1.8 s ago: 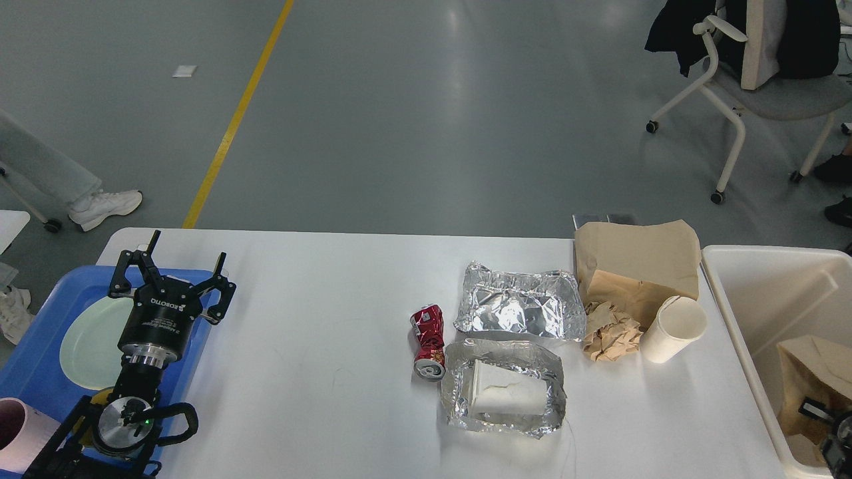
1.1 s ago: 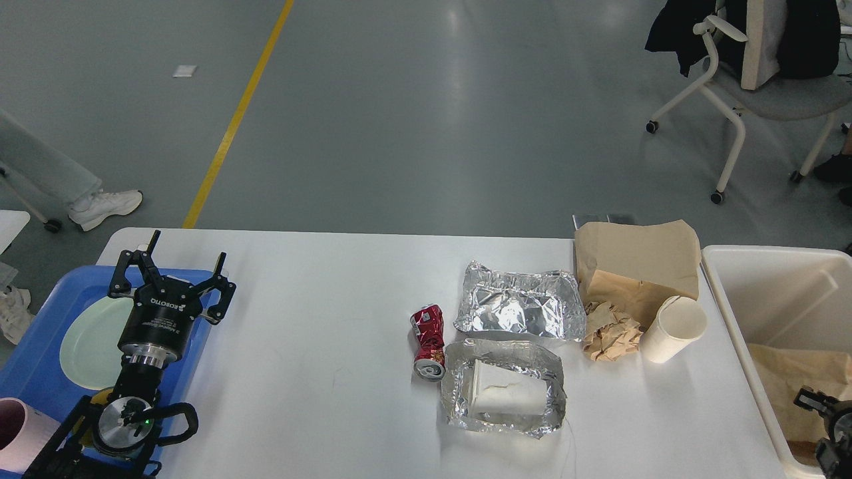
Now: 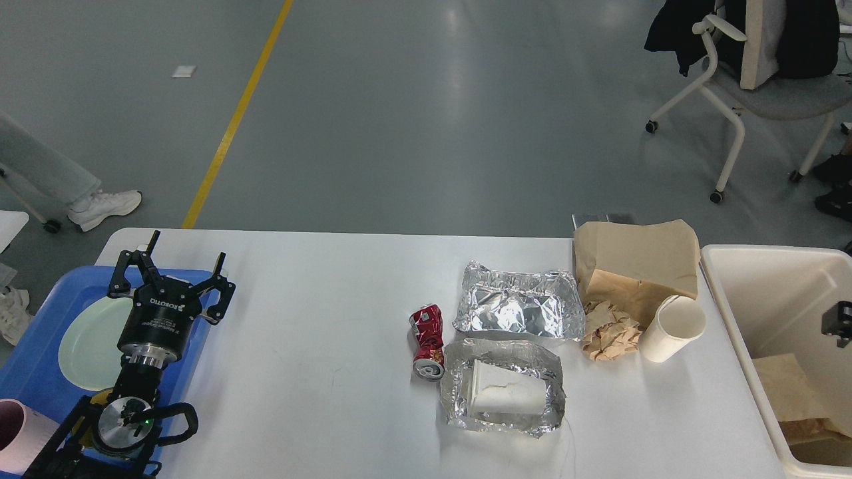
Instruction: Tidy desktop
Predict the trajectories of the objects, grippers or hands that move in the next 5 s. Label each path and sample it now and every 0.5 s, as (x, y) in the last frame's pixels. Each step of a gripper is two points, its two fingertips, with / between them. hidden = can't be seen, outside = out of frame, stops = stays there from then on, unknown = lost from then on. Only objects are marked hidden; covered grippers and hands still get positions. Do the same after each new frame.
brown paper bag: (636, 270) (636, 270) (636, 270) (636, 270) (636, 270) (636, 270) (634, 271) (630, 269) (629, 257) (640, 215) (673, 176)
robot's right gripper: (844, 350)/outside (753, 281)/(845, 273) (660, 269)/(746, 261) (630, 219)/(705, 220) (579, 226)/(613, 268) (606, 243)/(622, 288) (611, 271)/(624, 306) (614, 294)/(614, 294) (615, 291)/(615, 291) (628, 240)/(628, 240) (690, 201)/(690, 201)

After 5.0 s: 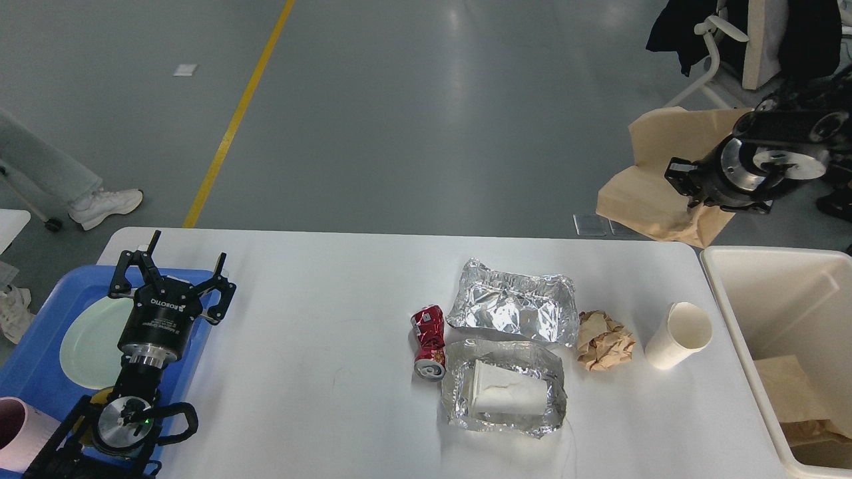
brown paper bag: (675, 176) (723, 236) (781, 272) (824, 349) (824, 388) (808, 391) (800, 392) (797, 397) stops
robot's right gripper: (693, 200)/(693, 200) (783, 271)/(783, 271) (819, 298)/(819, 298) outside outside (818, 436)/(818, 436) (805, 429)/(820, 440) (808, 390)/outside (807, 392)/outside (803, 378)/outside (758, 332)/(834, 346)

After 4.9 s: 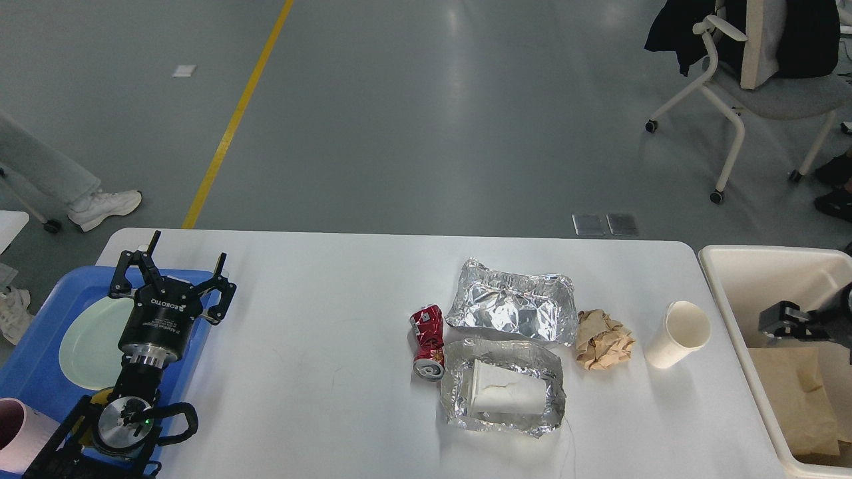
white paper cup: (678, 334) (678, 334) (678, 334) (678, 334) (678, 334) (678, 334) (676, 336) (682, 334) (732, 326) (792, 313) (805, 293)
robot's right gripper: (771, 340)/(844, 359) (697, 296)/(777, 290) (672, 278)/(752, 268) (672, 294)/(744, 292) (676, 323)/(736, 335) (694, 334)/(733, 346) (690, 350)/(690, 350) (688, 349)/(688, 349) (747, 320)/(747, 320) (799, 328)/(799, 328) outside

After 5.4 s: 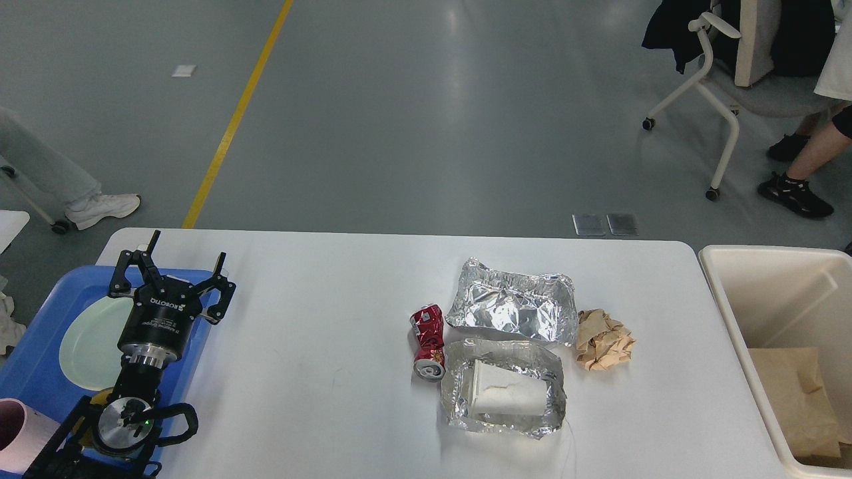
robot's right gripper: outside outside (831, 434)/(831, 434) (803, 404)/outside (805, 400)/outside (794, 393)/outside (792, 332)/outside (685, 275)/(766, 270) (623, 310)/(703, 302) (565, 348)/(630, 348) (532, 379)/(586, 384)

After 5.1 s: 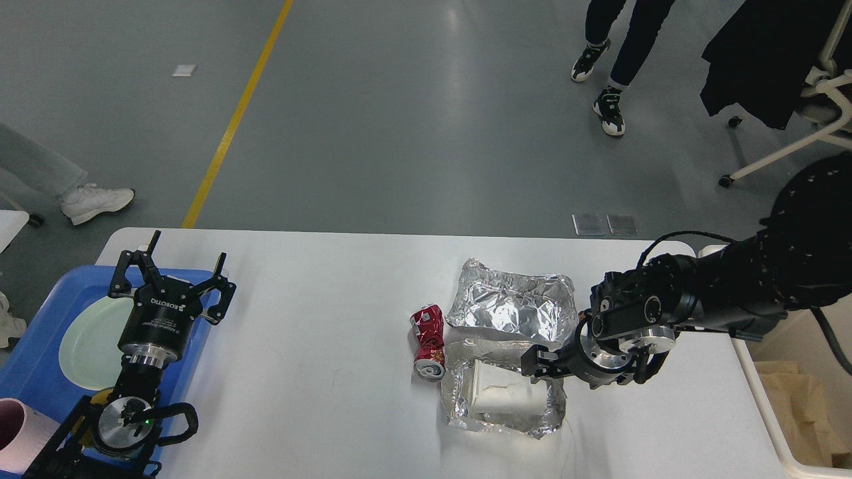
open foil tray: (503, 387) (498, 387) (502, 391) (501, 394) (509, 394) (519, 395) (528, 382) (562, 318) (634, 274) (735, 286) (813, 331)
white paper cup: (509, 390) (514, 381) (507, 398) (506, 402) (512, 401) (521, 401) (532, 391) (568, 326) (639, 279) (739, 291) (817, 336)
robot's right gripper: (533, 377)/(586, 382) (549, 384)/(594, 388) (556, 389)/(596, 392) (549, 399)/(592, 403) (568, 414)/(568, 414) (573, 419)/(573, 419) (584, 415)/(584, 415) (627, 354)/(627, 354) (682, 316)/(682, 316) (805, 332)/(805, 332) outside

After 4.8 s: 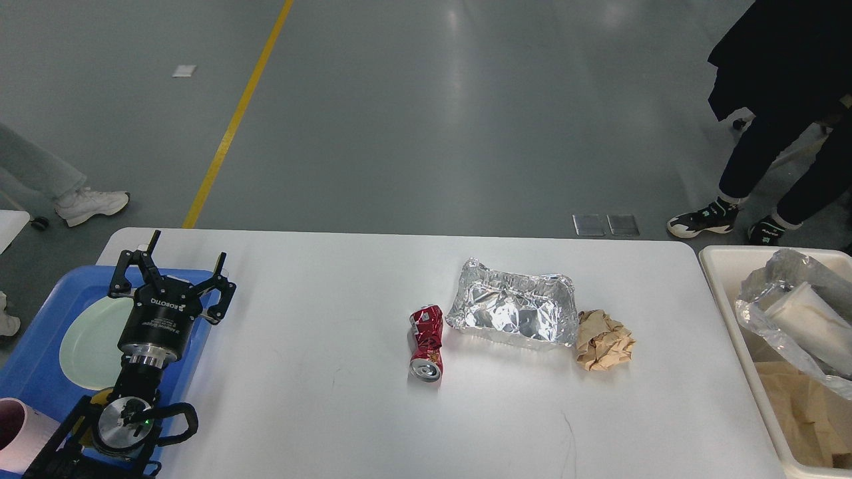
open foil tray: (812, 322) (814, 348) (815, 375) (816, 393) (793, 412) stops
white paper cup: (817, 326) (815, 355) (813, 383) (811, 400) (783, 421) stops
robot's right gripper: outside outside outside (848, 427)/outside (850, 419)/outside (842, 407)/outside (798, 342)/outside (687, 284)/(767, 270) (625, 297)/(706, 281) (593, 270)/(667, 257) (501, 307)/(540, 265)

